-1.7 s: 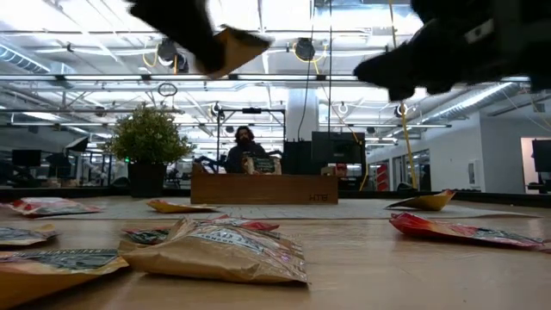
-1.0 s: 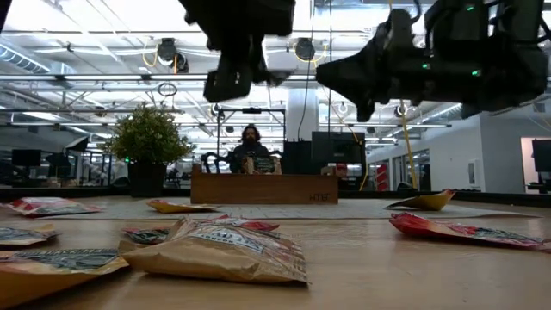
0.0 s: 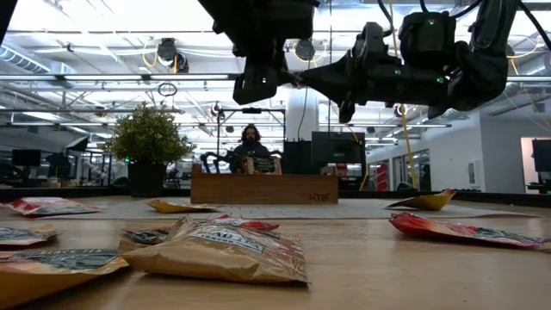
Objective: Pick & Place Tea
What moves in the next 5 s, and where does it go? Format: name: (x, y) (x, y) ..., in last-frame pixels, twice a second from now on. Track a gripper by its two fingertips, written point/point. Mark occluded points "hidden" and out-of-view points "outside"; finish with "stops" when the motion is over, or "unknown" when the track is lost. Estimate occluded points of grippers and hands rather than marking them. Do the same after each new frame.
tan tea packet: (287, 79) (307, 94) (342, 104) (382, 107) (365, 102) (363, 102) (354, 99) (338, 97) (285, 100) (276, 133) (274, 148)
robot's left gripper: (290, 76)/(290, 80) (273, 88)/(273, 92) (288, 129)/(288, 131) (345, 79)/(344, 76) (363, 64)/(363, 61) (358, 75)/(361, 62) (356, 77)/(358, 70) (336, 76)/(336, 76) (277, 85)/(277, 85) (275, 121)/(275, 121) (273, 139)/(273, 139)
robot's right gripper: (300, 79)/(300, 80) (309, 88)/(309, 88) (355, 93)/(355, 93) (383, 96)/(383, 96) (368, 87)/(368, 87) (365, 85)/(365, 85) (359, 79)/(359, 79) (358, 79)/(357, 80) (356, 78)/(356, 78) (342, 72)/(342, 72) (343, 80)/(343, 80)

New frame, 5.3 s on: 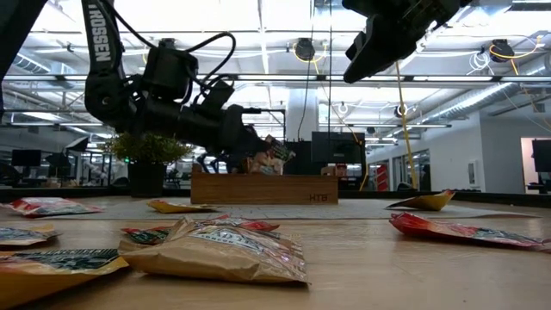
tan tea packet: (272, 158) (273, 167) (272, 175) (273, 176) (273, 177) (272, 178) (271, 178) hidden hidden (276, 179) (275, 177)
robot's left gripper: (271, 145)/(271, 145) (267, 145)/(273, 143) (256, 55)/(261, 47) (234, 19)/(236, 10) (234, 33)/(237, 25) stops
robot's right gripper: (344, 82)/(344, 82) (341, 79)/(341, 79) (295, 97)/(295, 97) (273, 162)/(273, 162) (266, 167)/(266, 167) (263, 165)/(263, 165) (267, 170)/(267, 170) (272, 185)/(272, 185) (266, 178)/(266, 178) (255, 162)/(255, 162) (297, 74)/(297, 74)

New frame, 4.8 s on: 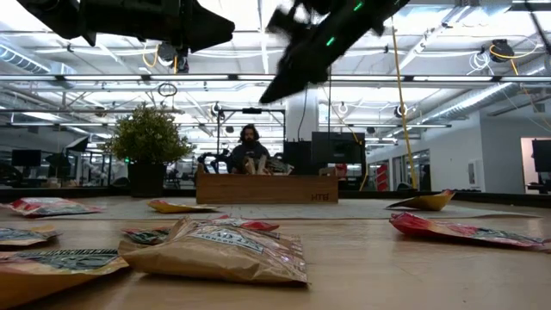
tan tea packet: hidden hidden hidden hidden hidden hidden hidden hidden hidden (218, 67) (229, 70)
robot's left gripper: (235, 33)/(237, 24) (235, 33)/(236, 25) (235, 44)/(233, 32) (96, 34)/(71, 3) outside outside outside outside outside (175, 87)/(174, 89) (248, 82)/(247, 84)
robot's right gripper: (262, 103)/(262, 103) (351, 74)/(346, 78) (385, 84)/(356, 99) (404, 75)/(372, 87) (399, 63)/(367, 74) (399, 64)/(367, 74) (399, 64)/(367, 75) (399, 66)/(368, 76) (397, 65)/(368, 75) (309, 76)/(306, 82) (300, 73)/(296, 83)

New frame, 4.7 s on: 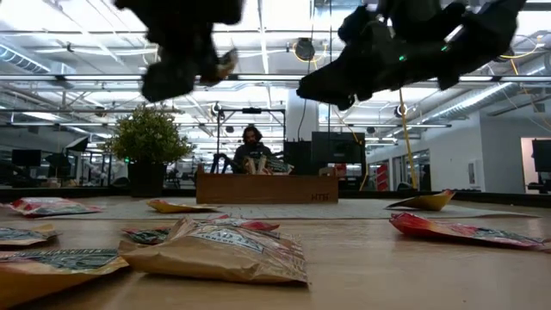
tan tea packet: (218, 67) (236, 72) (253, 76) (268, 82) (267, 93) (267, 103) (270, 130) (270, 166) (269, 175) (270, 172) (268, 167)
robot's left gripper: (220, 79)/(220, 80) (254, 89)/(253, 90) (271, 84)/(270, 85) (271, 86)/(270, 88) (271, 86)/(270, 88) (271, 68)/(272, 76) (232, 8)/(233, 7) (216, 37)/(217, 35) stops
robot's right gripper: (296, 85)/(294, 93) (300, 71)/(297, 80) (283, 75)/(279, 84) (277, 60)/(273, 71) (275, 72)/(273, 76) (275, 97)/(275, 97) (274, 118)/(274, 118) (268, 161)/(268, 161) (260, 155)/(260, 155) (264, 154)/(264, 154) (275, 158)/(275, 158)

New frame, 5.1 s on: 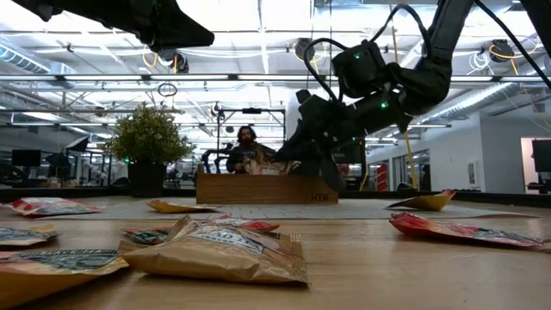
robot's left gripper: (216, 39)/(217, 37) (216, 39)/(217, 36) (216, 39)/(217, 36) (216, 40)/(217, 38) (215, 46)/(215, 44) stops
robot's right gripper: (276, 159)/(276, 159) (274, 163)/(274, 163) (277, 167)/(277, 161) (266, 137)/(269, 128) (250, 146)/(250, 146) (257, 167)/(257, 167) (266, 176)/(266, 176) (270, 184)/(270, 184) (261, 177)/(261, 177) (258, 142)/(258, 142) (278, 91)/(275, 93)

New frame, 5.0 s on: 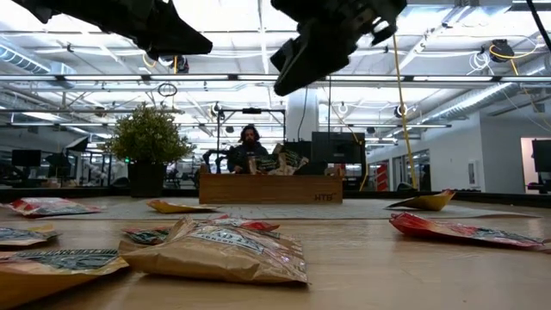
tan tea packet: (220, 252) (220, 252) (220, 252) (220, 252) (229, 250) (234, 241) (229, 223) (304, 38) (313, 56) (304, 58) (302, 60)
robot's left gripper: (214, 47)/(215, 45) (211, 57)/(203, 53) (251, 93)/(217, 81) (231, 174)/(181, 191) (220, 244)/(163, 281) (206, 252)/(169, 277) (149, 254)/(147, 255) (285, 60)/(285, 61) (294, 74)/(294, 75) (280, 79)/(279, 80) (283, 82)/(283, 82)
robot's right gripper: (278, 91)/(275, 93) (326, 101)/(322, 104) (355, 65)/(351, 68) (374, 71)/(370, 75) (374, 63)/(370, 67) (374, 63)/(370, 67) (374, 63)/(370, 67) (339, 82)/(337, 86) (335, 58)/(325, 80) (342, 35)/(328, 59) (330, 49)/(320, 71)

